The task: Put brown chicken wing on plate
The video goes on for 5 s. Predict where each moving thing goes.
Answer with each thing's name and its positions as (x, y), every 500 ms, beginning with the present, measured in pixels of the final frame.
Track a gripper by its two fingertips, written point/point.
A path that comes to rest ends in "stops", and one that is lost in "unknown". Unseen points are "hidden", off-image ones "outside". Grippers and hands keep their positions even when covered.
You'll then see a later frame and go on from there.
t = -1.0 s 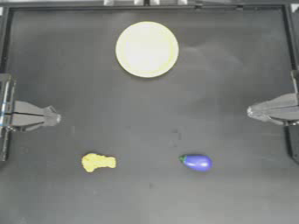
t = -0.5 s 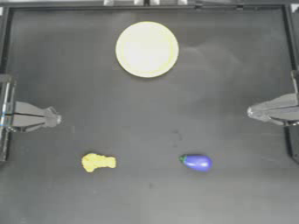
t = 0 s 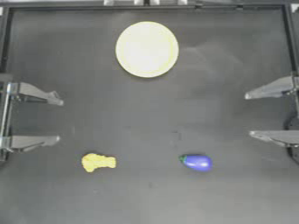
yellow-brown chicken wing: (98, 162) (98, 162) (98, 162) (99, 162) (99, 162) (100, 162) (102, 160) (115, 109) (136, 60) (145, 39) (148, 38)
robot's left gripper: (56, 100)/(49, 144) (68, 105)/(65, 143) (85, 122)/(83, 156) (94, 137)/(92, 170) (100, 148)/(99, 179) (99, 148)/(99, 179) (101, 150)/(100, 176) (112, 101)/(116, 127) (126, 52)/(131, 78) (139, 28)/(145, 51) (146, 28)/(152, 50)
robot's right gripper: (252, 140)/(245, 95) (248, 136)/(243, 92) stops

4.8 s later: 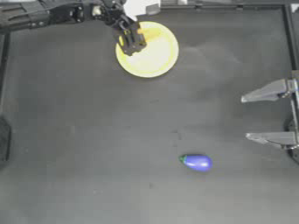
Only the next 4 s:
yellow-brown chicken wing: (147, 34) (150, 42) (151, 47) (151, 49) stops
robot's left gripper: (143, 27)/(150, 49) (147, 31)/(153, 53) (147, 34)/(153, 55) (148, 33)/(154, 58) (149, 30)/(155, 56) (154, 24)/(159, 55) (148, 55)/(149, 91) (136, 83)/(135, 122) (123, 97)/(122, 136)

